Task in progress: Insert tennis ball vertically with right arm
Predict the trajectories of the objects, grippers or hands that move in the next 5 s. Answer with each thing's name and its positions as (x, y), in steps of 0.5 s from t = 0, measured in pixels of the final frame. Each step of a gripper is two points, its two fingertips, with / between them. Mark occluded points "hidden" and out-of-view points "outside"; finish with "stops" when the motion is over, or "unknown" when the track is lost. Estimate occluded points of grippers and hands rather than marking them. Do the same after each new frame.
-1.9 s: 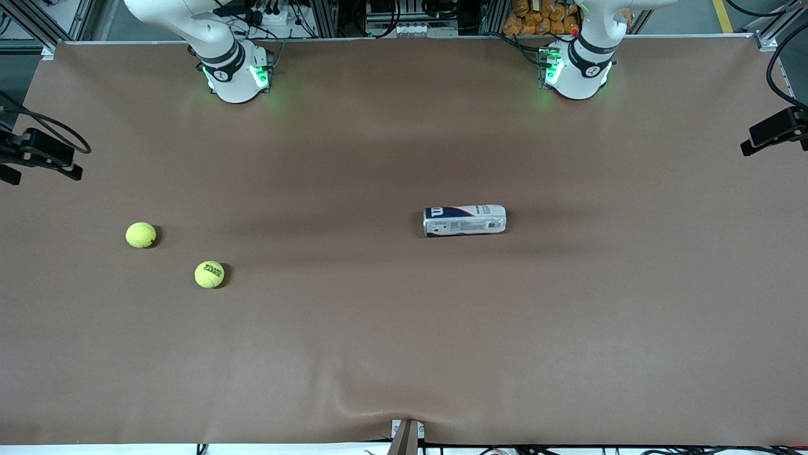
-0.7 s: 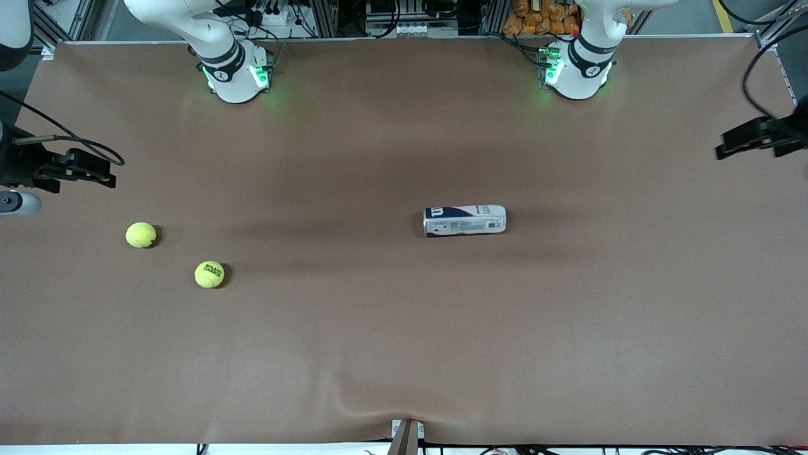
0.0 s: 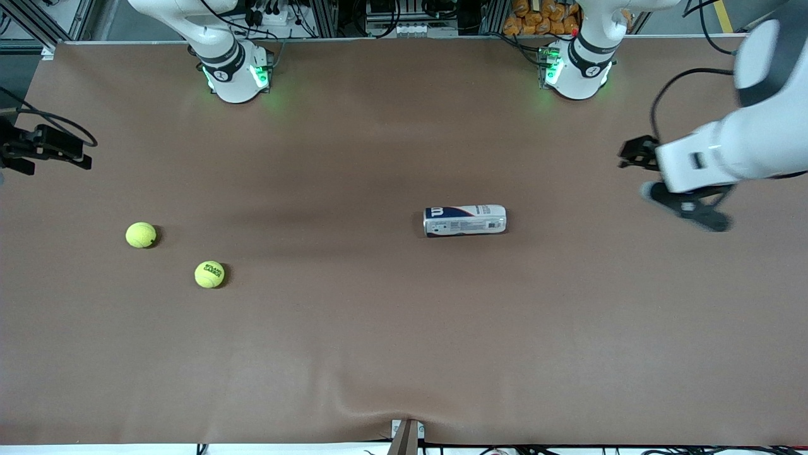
robot's left gripper: (623, 164)/(668, 187) (571, 168)/(600, 200) (518, 169)/(538, 204) (498, 183)/(511, 218) (479, 182)/(485, 216) (477, 199)/(483, 231) (475, 203)/(479, 235) (469, 205)/(473, 236) (466, 207)/(470, 238) (465, 212)/(468, 237) (462, 222)/(465, 245)
robot's right gripper: (37, 169)/(90, 164) (36, 155)/(89, 150) (18, 136)/(71, 133) (25, 138)/(77, 135) (29, 150)/(81, 147) (36, 163)/(88, 159) stops

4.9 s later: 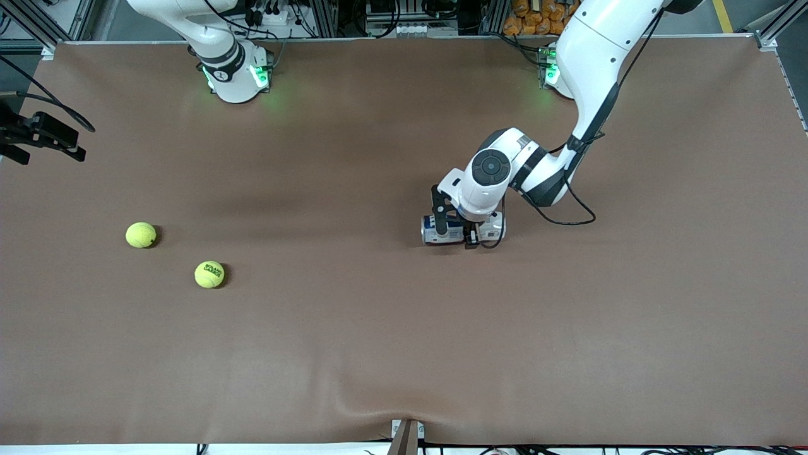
white and blue tennis ball can: (462, 227) (448, 238) (442, 248) (430, 248) (418, 248) (393, 245) (371, 232) (347, 218) (342, 217) (338, 215) (335, 214)
robot's left gripper: (464, 219)/(467, 242) (447, 229)/(452, 254) (443, 239)/(447, 266) (430, 236)/(434, 265) (416, 238)/(419, 268) (392, 239)/(397, 268) (364, 225)/(369, 253) (340, 213)/(345, 240) (333, 209)/(338, 235) stops
robot's right gripper: (30, 160)/(82, 157) (32, 157)/(83, 154) (32, 157)/(84, 154) (26, 143)/(78, 142) (27, 140)/(79, 140) (30, 146)/(83, 145) (85, 167)/(133, 164) (134, 205)/(177, 201) (169, 244)/(206, 242) (182, 262)/(217, 262) (198, 265)/(230, 267)

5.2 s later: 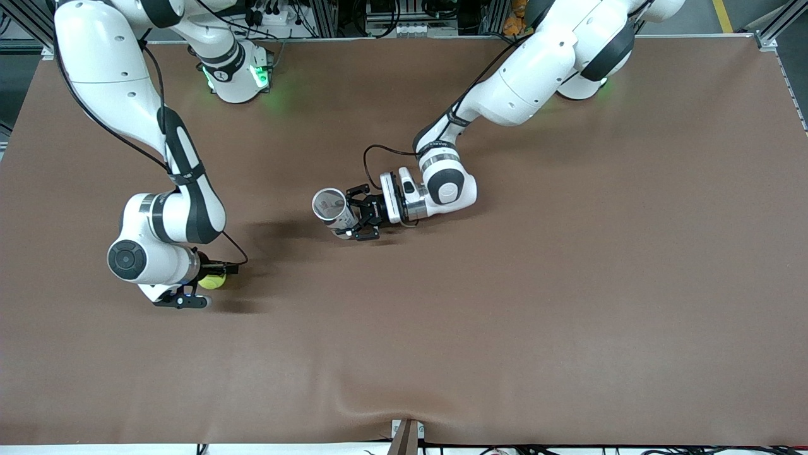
yellow tennis ball with black logo: (211, 276) (212, 276) (229, 256) (246, 236) (263, 217) (293, 201) (323, 185) (326, 196) (329, 207) (334, 208) (335, 212)
robot's right gripper: (199, 268)/(231, 270) (196, 275)/(228, 277) (199, 279)/(222, 280) (200, 267)/(225, 269) (249, 213)/(275, 222) (307, 181)/(332, 195) (311, 179)/(335, 193) (313, 184)/(337, 199) (307, 181)/(342, 202) (247, 200)/(283, 220) (164, 226)/(202, 241)

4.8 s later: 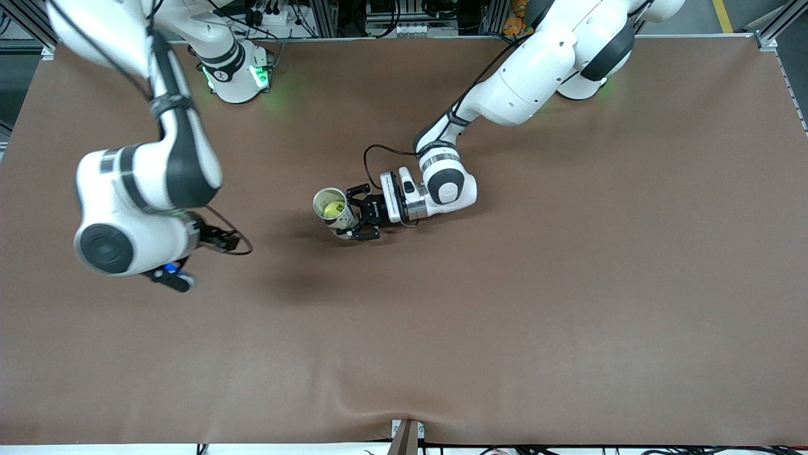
yellow tennis ball: hidden (141, 235) (141, 235) (141, 235) (141, 235) (141, 235) (141, 235) (142, 234) (143, 232) (161, 221) (212, 198)
robot's right gripper: (192, 216)/(230, 234) (125, 242)/(164, 248) (119, 239)/(154, 239) (111, 238)/(145, 237) (112, 233)/(144, 232) (115, 235)/(147, 233) (117, 234)/(149, 232) (125, 234)/(146, 233) (129, 232)/(150, 230) (140, 220)/(165, 221) (197, 192)/(221, 201)

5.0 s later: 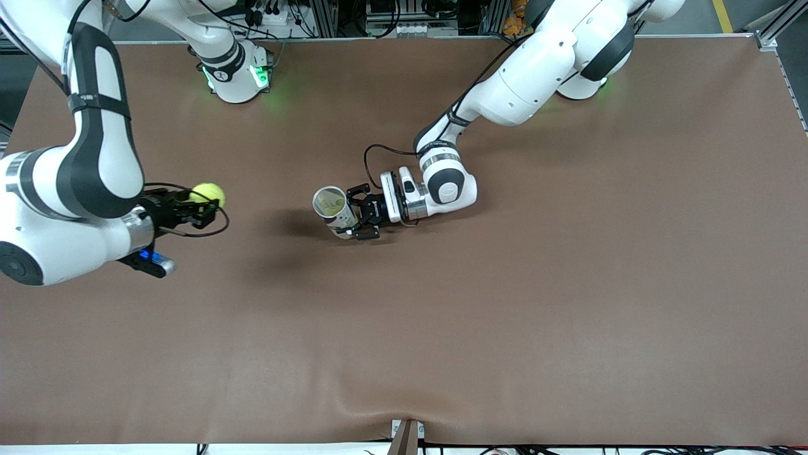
yellow tennis ball: (207, 198) (272, 191) (319, 188) (328, 192) (331, 201) (335, 207) stops
robot's left gripper: (331, 208)/(336, 232) (331, 208)/(336, 232) (331, 208)/(336, 232) (331, 208)/(336, 232) (332, 208)/(336, 232) (332, 207)/(337, 232) (341, 203)/(347, 234) (352, 203)/(359, 235) (380, 194)/(387, 227) (420, 191)/(424, 223) (478, 198)/(477, 233)
robot's right gripper: (193, 193)/(217, 202) (257, 180)/(280, 195) (315, 178)/(336, 195) (316, 182)/(336, 199) (310, 181)/(338, 206) (296, 173)/(327, 201) (221, 144)/(262, 167) (112, 128)/(162, 140) (44, 109)/(92, 114) (34, 95)/(87, 97) (26, 118)/(84, 116)

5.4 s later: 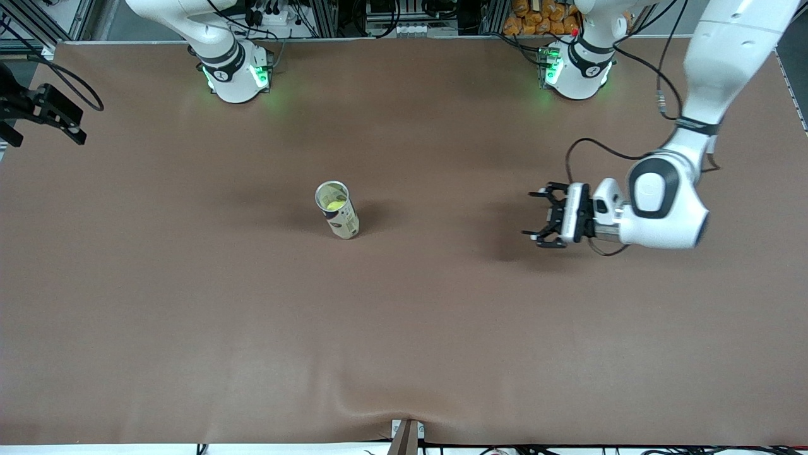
robot's left gripper: (530, 197)/(524, 232) (577, 192)/(573, 233) (579, 189)/(583, 228) (592, 177)/(615, 207) (616, 133)/(665, 148) (709, 118)/(764, 120) (706, 108)/(764, 106) (712, 126)/(769, 122) (717, 139)/(774, 134) (725, 144)/(782, 139) (726, 144)/(784, 141)
robot's right gripper: (23, 143)/(82, 140) (27, 151)/(87, 148) (30, 159)/(89, 155) (28, 157)/(87, 152) (17, 151)/(76, 149) (6, 146)/(62, 145) (17, 142)/(70, 142) (24, 137)/(75, 139) stops

